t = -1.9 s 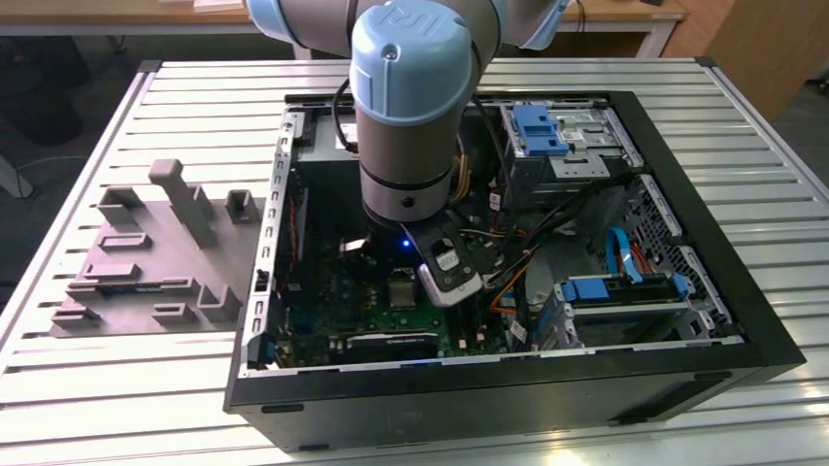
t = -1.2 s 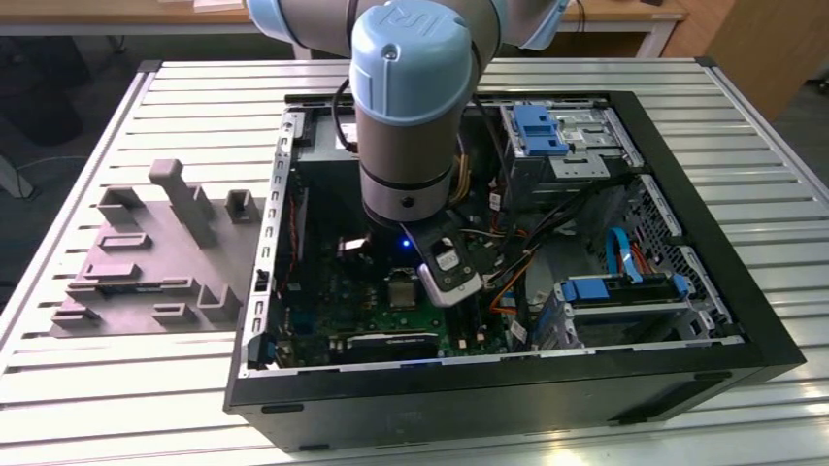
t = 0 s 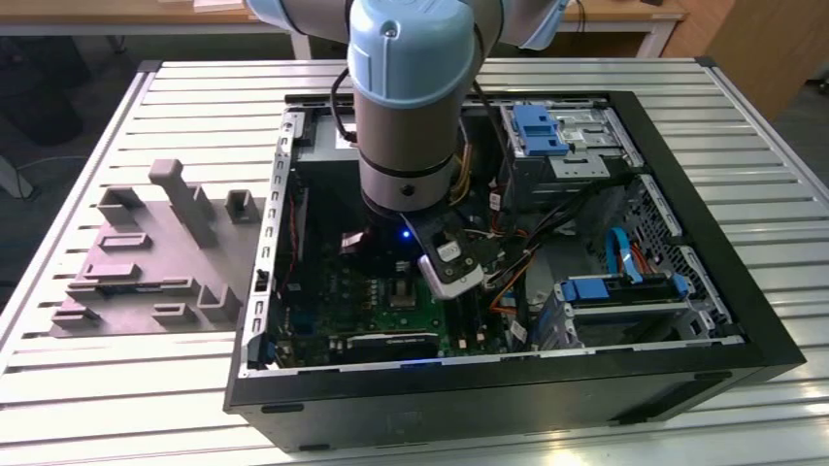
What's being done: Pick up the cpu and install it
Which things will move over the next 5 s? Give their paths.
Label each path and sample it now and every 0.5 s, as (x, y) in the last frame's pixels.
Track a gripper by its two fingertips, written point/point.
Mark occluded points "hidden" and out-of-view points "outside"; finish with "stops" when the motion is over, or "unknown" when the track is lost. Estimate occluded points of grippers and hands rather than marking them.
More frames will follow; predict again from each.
gripper: (418, 294)/(399, 295) (409, 295)/(408, 295) (409, 294)/(408, 294) (409, 294)/(408, 294) (409, 294)/(408, 294) (409, 292)/(408, 292) (408, 285)/(408, 285) (408, 277)/(408, 277) stops

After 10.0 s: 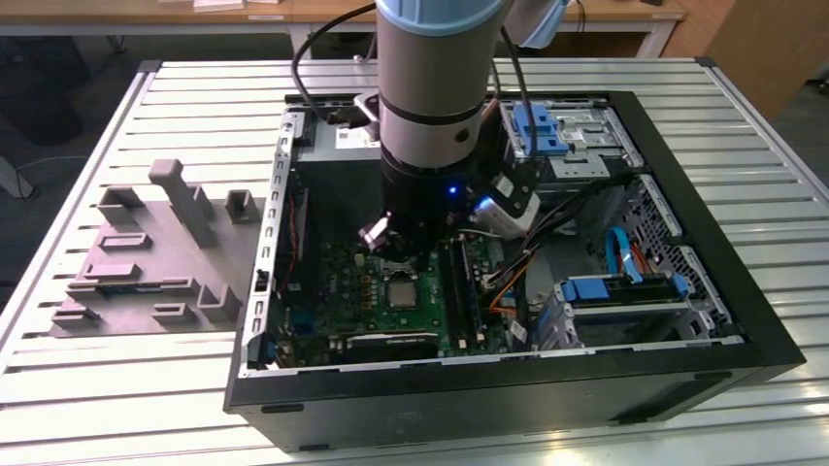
gripper: (425, 271)/(425, 271) (425, 271)/(425, 271) (425, 271)/(425, 272) (426, 268)/(425, 269) (429, 259)/(429, 259) (435, 254)/(434, 254) stops

